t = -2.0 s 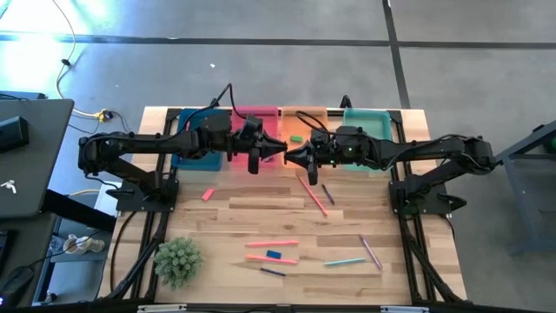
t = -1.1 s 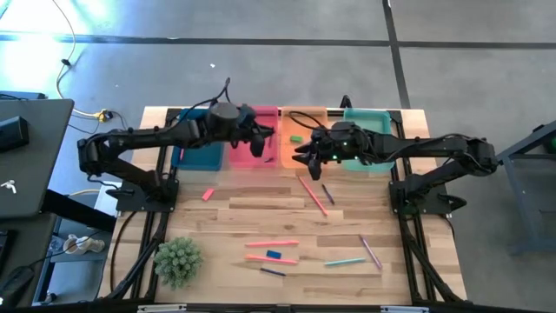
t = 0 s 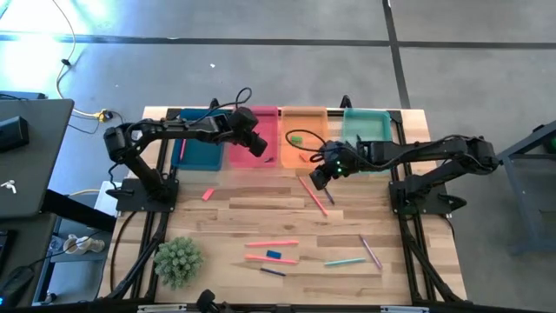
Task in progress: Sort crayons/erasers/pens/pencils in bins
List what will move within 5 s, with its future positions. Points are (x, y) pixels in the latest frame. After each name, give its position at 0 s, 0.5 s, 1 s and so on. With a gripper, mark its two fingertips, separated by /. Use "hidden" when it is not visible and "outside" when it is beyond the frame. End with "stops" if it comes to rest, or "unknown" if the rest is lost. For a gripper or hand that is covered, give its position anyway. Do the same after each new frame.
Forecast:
pink pencil: (313, 197) (313, 197) (313, 197) (311, 198) (308, 202) (305, 206) (295, 190) (285, 173) (278, 156) (280, 150) (273, 148)
robot's left gripper: (257, 137)/(258, 138) (255, 140)/(258, 141) (255, 134)/(260, 138) (251, 119)/(256, 124) (246, 115)/(250, 120) (239, 116)/(243, 121) (241, 118)/(244, 124) (246, 126)/(248, 132) (261, 143)/(260, 155) (272, 145)/(268, 156) (273, 141)/(271, 152)
robot's right gripper: (311, 175)/(316, 171) (311, 192)/(316, 188) (317, 209)/(324, 205) (322, 214)/(329, 210) (326, 213)/(327, 213) (316, 221)/(316, 220) (291, 219)/(292, 218) (285, 196)/(285, 196) (287, 178)/(288, 178) (289, 167)/(289, 167) (279, 171)/(279, 171)

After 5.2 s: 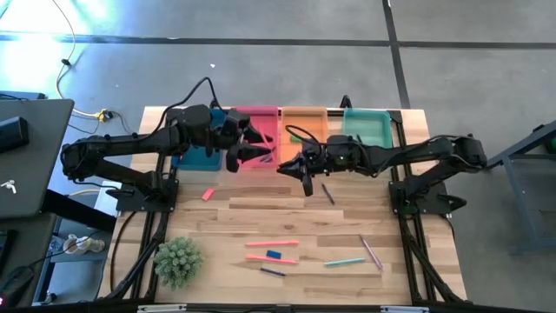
pink pencil: (268, 147) (268, 146) (262, 144) (255, 143) hidden (205, 128) (206, 134) (209, 139) (218, 140) stops
robot's left gripper: (273, 141)/(271, 151) (273, 144)/(272, 147) (272, 146)/(272, 147) (259, 142)/(260, 143) (225, 115)/(226, 115) (207, 121)/(208, 121) (209, 131)/(210, 132) (207, 132)/(211, 133) (209, 132)/(215, 135) (212, 131)/(218, 133) (218, 156)/(223, 160)
robot's right gripper: (278, 170)/(278, 170) (278, 168)/(278, 168) (278, 167)/(278, 163) (283, 164)/(285, 158) (284, 162)/(286, 156) stops

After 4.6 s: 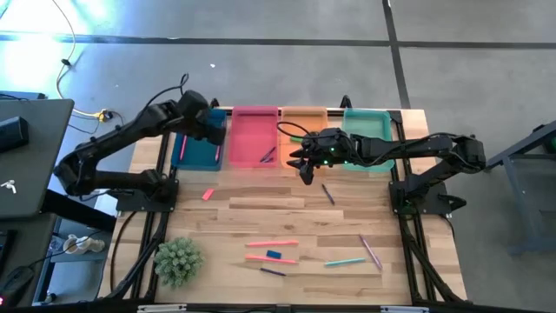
pink eraser: (208, 194) (208, 194) (208, 194) hidden hidden hidden hidden hidden hidden (250, 193) (267, 188)
robot's left gripper: (215, 135)/(221, 137) (215, 161)/(220, 164) (204, 184)/(209, 188) (199, 190)/(205, 194) (203, 190)/(209, 193) (202, 194)/(208, 197) (202, 195)/(209, 198) (204, 196)/(209, 199) (206, 198)/(209, 200) (230, 199)/(232, 201) (267, 192)/(268, 194)

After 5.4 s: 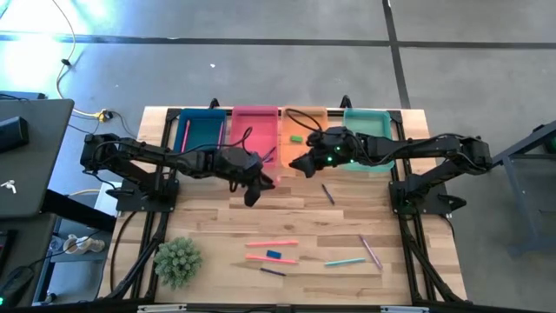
pink eraser: (276, 182) (275, 173) (275, 172) (275, 172) (275, 172) (276, 171) (276, 171) (281, 163) (301, 158) hidden hidden
robot's left gripper: (274, 184)/(275, 187) (274, 174)/(275, 177) (274, 173)/(274, 176) (273, 173)/(273, 176) (276, 173)/(276, 177) (276, 172)/(277, 176) (276, 170)/(277, 174) (275, 166)/(277, 175) (274, 159)/(276, 168) (260, 144)/(263, 152) (251, 144)/(255, 152)
robot's right gripper: (289, 165)/(293, 162) (287, 162)/(291, 162) (278, 165)/(282, 165) (275, 169)/(280, 170) (275, 170)/(279, 171) (276, 172)/(278, 173) (278, 171)/(278, 171) (282, 163)/(282, 163) (295, 144)/(295, 144) (304, 153)/(304, 153) (301, 158)/(306, 155)

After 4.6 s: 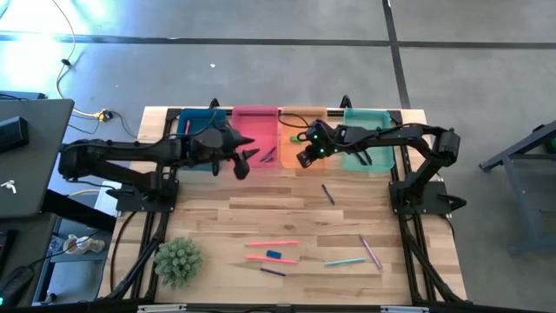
robot's left gripper: (256, 142)/(260, 150) (249, 146)/(253, 154) (246, 149)/(250, 157) stops
robot's right gripper: (304, 154)/(305, 154) (301, 159)/(306, 156) (304, 158)/(308, 156) (312, 196)/(317, 193) (329, 223)/(334, 219) (352, 236)/(357, 230) (361, 242)/(369, 235) (363, 240)/(371, 233) (364, 247)/(372, 241) stops

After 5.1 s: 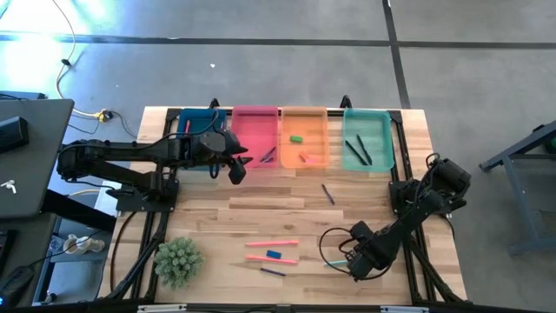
robot's right gripper: (364, 251)/(372, 246) (363, 255)/(369, 252) (363, 253)/(365, 253) (366, 251)/(366, 250) (360, 238)/(360, 238) (357, 196)/(357, 196) (366, 143)/(366, 143) (373, 132)/(374, 132) (365, 136)/(365, 136) (361, 143)/(361, 143) (357, 147)/(361, 145)

